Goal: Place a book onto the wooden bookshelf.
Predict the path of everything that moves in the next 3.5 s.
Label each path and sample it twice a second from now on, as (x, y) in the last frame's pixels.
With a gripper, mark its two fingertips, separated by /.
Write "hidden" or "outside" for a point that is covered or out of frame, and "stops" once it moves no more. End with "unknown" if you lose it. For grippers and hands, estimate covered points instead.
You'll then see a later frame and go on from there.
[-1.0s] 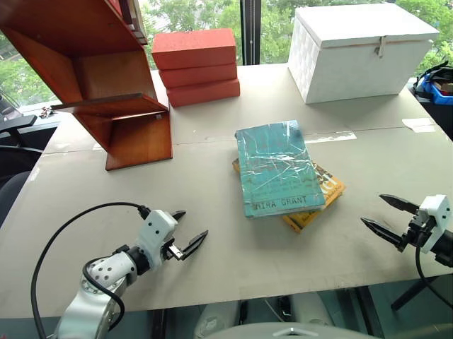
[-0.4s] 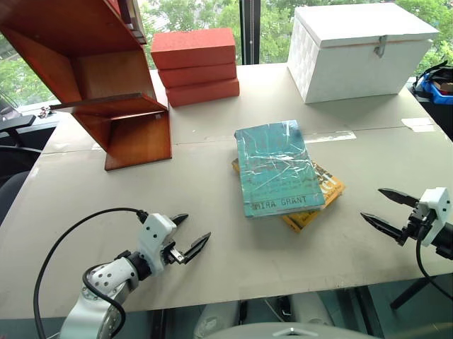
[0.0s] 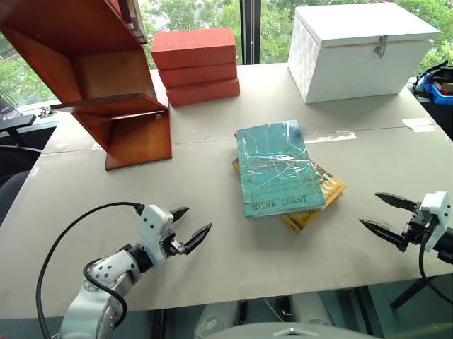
teal paperback book: (277, 169) (277, 169) (282, 169) (252, 128) (223, 88) (176, 45) (125, 62) (107, 82)
left gripper: (190, 208)/(212, 223) (243, 191)/(253, 191) (258, 194)/(267, 188) (224, 150)/(229, 141) (191, 107)/(191, 94) (142, 61)/(137, 46) (91, 77)/(84, 64) (70, 95)/(64, 81)
right gripper: (374, 194)/(358, 218) (379, 187)/(368, 221) (388, 181)/(381, 219) (385, 151)/(378, 186) (383, 120)/(375, 153) (376, 95)/(369, 126) (373, 84)/(376, 114) (373, 88)/(372, 119)

